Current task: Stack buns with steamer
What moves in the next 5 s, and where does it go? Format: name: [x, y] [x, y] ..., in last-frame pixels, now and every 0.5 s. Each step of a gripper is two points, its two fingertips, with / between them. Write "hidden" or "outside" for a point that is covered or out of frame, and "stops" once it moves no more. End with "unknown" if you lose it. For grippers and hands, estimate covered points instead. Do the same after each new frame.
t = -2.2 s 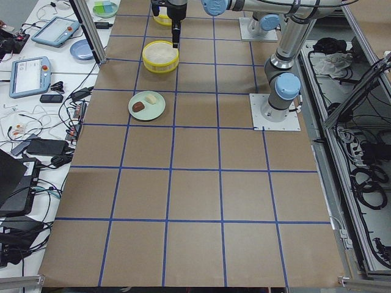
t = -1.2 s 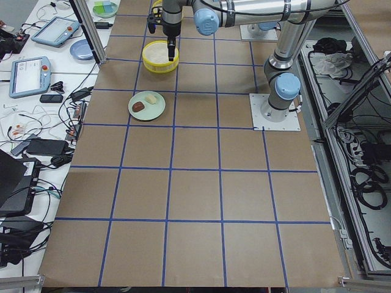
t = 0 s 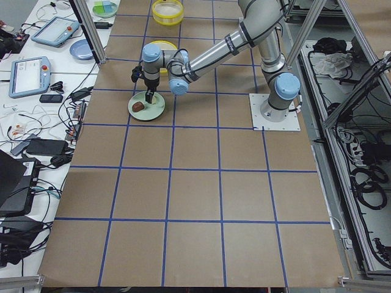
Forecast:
pale yellow bun: [151, 98] [149, 97] [146, 96] [150, 85] [155, 73] [161, 60] hidden hidden hidden hidden hidden
yellow steamer tier: [167, 12] [167, 12] [167, 12] [168, 10] [170, 8] [171, 5] [168, 11] [165, 19] [161, 26] [159, 37] [159, 46]
robot's left gripper: [151, 103]/[155, 92] [152, 105]/[155, 96] [148, 100]/[149, 97] [142, 82]/[142, 81] [149, 59]/[149, 57] [161, 59]/[160, 58] [161, 59]/[160, 48] [149, 71]/[150, 58] [142, 95]/[145, 83] [141, 112]/[143, 100] [141, 114]/[138, 101]
robot's right gripper: [165, 1]/outside [166, 5]/outside [167, 5]/[167, 2] [168, 5]/[168, 4] [169, 4]/[169, 3] outside outside outside [165, 17]/[166, 16] [163, 31]/[164, 30] [164, 36]/[164, 35]

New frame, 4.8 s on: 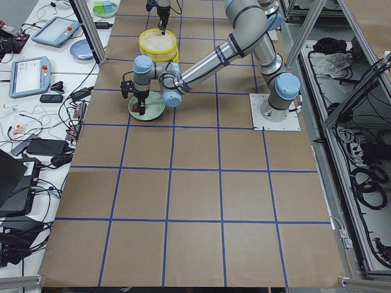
brown bun: [138, 107] [138, 107] [138, 106] [140, 87] [143, 63] [147, 45] [154, 44] [156, 51] stops
robot's left gripper: [142, 115]/[140, 102] [141, 113]/[137, 100] [140, 110]/[137, 103] [135, 100]/[134, 97] [137, 63]/[136, 62] [149, 46]/[148, 44] [155, 48]/[152, 41] [158, 51]/[152, 37] [156, 56]/[153, 43] [159, 63]/[160, 51] [174, 55]/[175, 43]
robot's right gripper: [163, 35]/[164, 34] [164, 38]/[165, 37] [164, 39]/[166, 36] [161, 26]/[165, 19] outside outside outside outside outside outside outside

